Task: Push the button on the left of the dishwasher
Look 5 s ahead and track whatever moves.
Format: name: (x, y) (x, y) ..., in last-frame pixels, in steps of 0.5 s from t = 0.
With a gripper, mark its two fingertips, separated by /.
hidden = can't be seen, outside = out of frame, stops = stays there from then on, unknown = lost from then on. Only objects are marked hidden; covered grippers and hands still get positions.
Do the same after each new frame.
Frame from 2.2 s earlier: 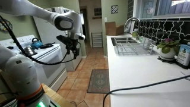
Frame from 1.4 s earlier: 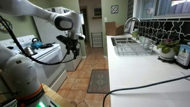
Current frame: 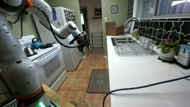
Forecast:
gripper: (90, 50)/(85, 54) (93, 50)/(87, 55) (93, 50)/(88, 54) (94, 50)/(88, 55) (98, 54)/(94, 58) (99, 59)/(98, 61) (102, 61)/(102, 61) (104, 62)/(104, 62) (106, 62)/(106, 62) stops

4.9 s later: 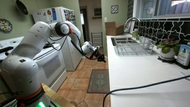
gripper: (106, 62)/(106, 62) (107, 63)/(107, 63) (108, 63)/(108, 64) (109, 64)/(109, 64) (110, 64)/(110, 64) (110, 64)/(110, 64) (110, 64)/(110, 64) (110, 64)/(110, 64) (108, 63)/(108, 63) (103, 62)/(102, 62) (100, 58)/(97, 60)

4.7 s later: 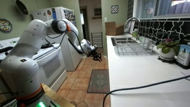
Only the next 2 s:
gripper: (102, 60)/(101, 61) (99, 57)/(95, 60) (93, 58)/(86, 59) (94, 53)/(87, 51) (100, 52)/(93, 50)

